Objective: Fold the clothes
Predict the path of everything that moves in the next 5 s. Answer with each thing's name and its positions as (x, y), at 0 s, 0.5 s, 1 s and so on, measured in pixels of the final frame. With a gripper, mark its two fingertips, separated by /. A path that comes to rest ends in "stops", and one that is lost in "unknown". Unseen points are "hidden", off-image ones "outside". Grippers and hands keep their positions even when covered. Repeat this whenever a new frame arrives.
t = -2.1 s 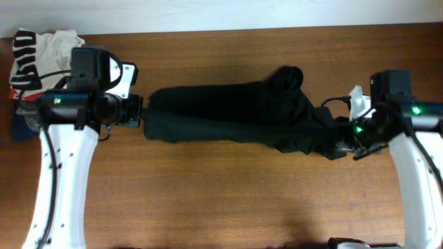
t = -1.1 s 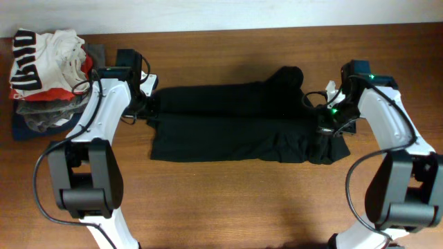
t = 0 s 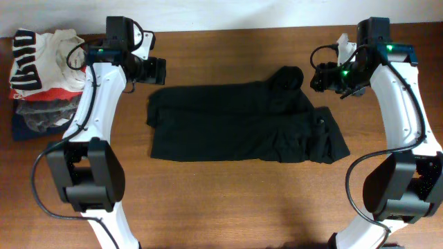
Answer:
black t-shirt: (249, 122) (249, 122) (249, 122) (248, 121) (246, 120) (246, 120) (246, 119) (247, 115) (251, 105) (254, 111) (260, 117)
robot's left gripper: (138, 72)/(165, 74) (148, 93)/(172, 95) (166, 95)/(167, 95) (168, 85)/(168, 85) (169, 82)/(169, 82) (167, 82)/(168, 82) (167, 82)/(168, 82) (166, 74)/(166, 74) (162, 62)/(163, 62) (162, 66)/(163, 66) (167, 81)/(168, 81)
robot's right gripper: (312, 84)/(335, 88) (313, 80)/(335, 82) (312, 79)/(330, 80) (291, 72)/(304, 72) (269, 89)/(284, 86) (270, 86)/(281, 83) (275, 88)/(277, 87) (286, 78)/(287, 78) (313, 77)/(313, 77) (313, 92)/(313, 92) (313, 101)/(313, 101)

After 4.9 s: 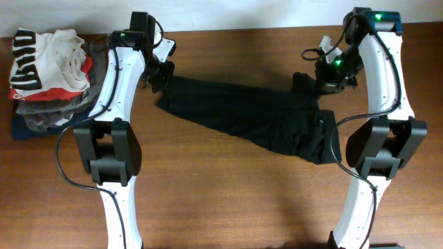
black t-shirt: (258, 115) (262, 120) (262, 122) (264, 123) (265, 123) (267, 123) (251, 120) (229, 114) (239, 116) (247, 118) (247, 118)
robot's left gripper: (165, 80)/(165, 80) (169, 89)/(169, 89) (164, 86)/(172, 88) (157, 82)/(181, 88) (160, 91)/(181, 95) (179, 102)/(182, 103) (166, 99)/(167, 99) (140, 90)/(141, 90) (187, 85)/(189, 85) (221, 95)/(224, 97) (207, 102)/(208, 102)
robot's right gripper: (314, 95)/(315, 95) (309, 117)/(309, 117) (306, 128)/(306, 128) (300, 124)/(328, 127) (306, 108)/(338, 110) (316, 81)/(351, 83) (339, 70)/(375, 75) stops

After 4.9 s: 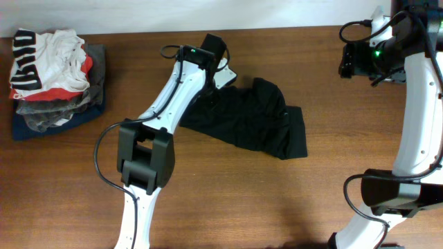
black t-shirt: (247, 118) (247, 118) (247, 118) (247, 118) (247, 118) (247, 118) (253, 118) (267, 118) (282, 117) (275, 115) (255, 112)
robot's left gripper: (211, 103)/(212, 104) (207, 100)/(212, 104) (220, 101)/(236, 114) (227, 99)/(242, 111) (216, 66)/(234, 80) (170, 55)/(191, 65) (140, 55)/(163, 63) stops
robot's right gripper: (340, 72)/(373, 76) (338, 75)/(371, 79) (338, 73)/(371, 77) (337, 72)/(370, 76) (314, 99)/(342, 103) (297, 121)/(318, 125) (292, 126)/(309, 130) (299, 130)/(299, 130) (340, 109)/(341, 109) (286, 91)/(286, 91) (239, 87)/(239, 87)

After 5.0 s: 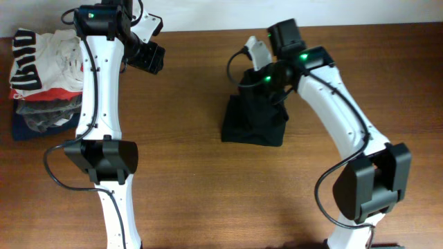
black t-shirt: (255, 112) (251, 114) (252, 114) (252, 114) (247, 115) stops
robot's left gripper: (139, 59)/(162, 66) (140, 59)/(163, 66) (143, 63)/(165, 70) (144, 64)/(166, 71) (148, 63)/(169, 70) (148, 63)/(170, 70) (148, 64)/(170, 70) (148, 63)/(170, 70) (150, 66)/(172, 72) (169, 86)/(188, 89) (199, 110)/(215, 113)
robot's right gripper: (239, 87)/(239, 87) (215, 101)/(220, 100) (203, 96)/(222, 87) (262, 85)/(277, 84) (251, 103)/(256, 103) (222, 115)/(225, 115) (245, 93)/(256, 93) (252, 111)/(259, 111) (250, 100)/(264, 101) (298, 65)/(324, 70) (314, 71)/(340, 76)

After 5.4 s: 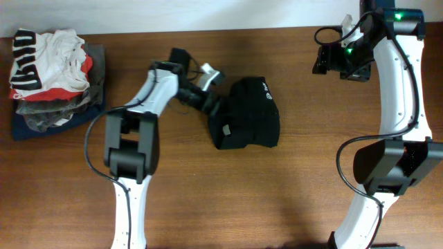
black t-shirt: (246, 116) (257, 116) (243, 107) (204, 65) (123, 43) (57, 31) (40, 33) (42, 46) (41, 57) (41, 61) (42, 61)
robot's left gripper: (220, 105)/(235, 112) (251, 114)/(256, 115) (241, 108)/(244, 108) (193, 61)/(197, 60) (100, 31)/(104, 28) (41, 41)/(44, 36) (22, 31)/(23, 25) (43, 64)/(44, 58) (32, 98)/(36, 71) (5, 112)/(14, 85) outside/(28, 53)

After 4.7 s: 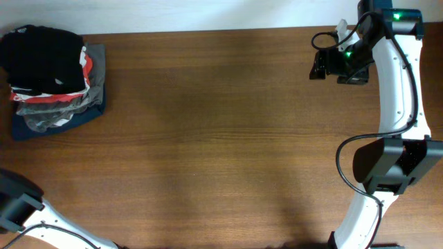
black t-shirt: (42, 61) (42, 61) (42, 61) (43, 68) (42, 72) (43, 74) stops
robot's left gripper: outside (25, 24)/(64, 29) (23, 16)/(63, 22) (32, 63)/(64, 54) (32, 74)/(61, 62) (31, 69)/(60, 56) (24, 58)/(56, 44) (36, 56)/(74, 42) (89, 72)/(126, 63) (126, 80)/(160, 78) (134, 83)/(167, 81)
robot's right gripper: (310, 77)/(337, 81) (309, 75)/(335, 79) (308, 79)/(335, 83) (308, 80)/(335, 85) (308, 80)/(335, 85) (307, 75)/(338, 80) (327, 37)/(364, 37) (335, 31)/(377, 31) (358, 100)/(409, 100) (339, 130)/(383, 131) (327, 129)/(367, 131)

